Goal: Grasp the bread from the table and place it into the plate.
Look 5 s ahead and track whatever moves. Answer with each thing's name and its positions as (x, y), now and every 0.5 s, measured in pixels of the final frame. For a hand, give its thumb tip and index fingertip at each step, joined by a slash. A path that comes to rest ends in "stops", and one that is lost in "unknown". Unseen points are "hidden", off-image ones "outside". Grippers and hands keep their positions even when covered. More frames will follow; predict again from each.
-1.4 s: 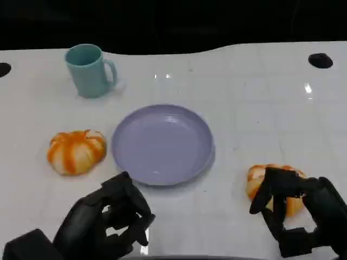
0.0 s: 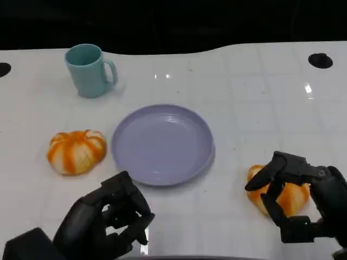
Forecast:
orange striped bread roll: (277, 191) (277, 191) (277, 191) (275, 189) (272, 187) (270, 185) (265, 162) (254, 139) (228, 141) (198, 150) (169, 159)
left robot hand: (153, 214)/(149, 214) (155, 215)/(150, 214) (157, 216)/(151, 215) (158, 216)/(153, 216) (159, 217)/(154, 217) (160, 218)/(155, 218) (161, 218)/(156, 217) (160, 219)/(155, 218) (161, 220)/(156, 219) (162, 222)/(157, 221) (163, 224)/(159, 223)
right robot hand: (263, 196)/(247, 188) (280, 210)/(253, 174) (297, 225)/(260, 160) (285, 216)/(255, 162) (273, 207)/(251, 164) (261, 197)/(246, 166) (254, 180)/(244, 155) (243, 162)/(237, 137) (221, 158)/(213, 127) (198, 157)/(186, 119) (174, 157)/(158, 112)

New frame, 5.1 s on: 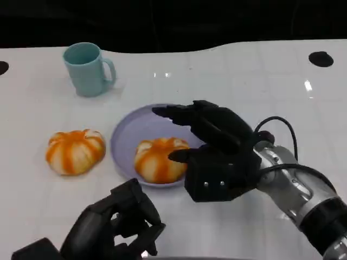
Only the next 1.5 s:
left robot hand: (164, 225)/(159, 224) (166, 223)/(161, 222) (163, 220)/(158, 219) (159, 218)/(154, 217)
right robot hand: (169, 157)/(153, 110) (192, 174)/(172, 123) (230, 201)/(211, 172) (254, 218)/(240, 221)

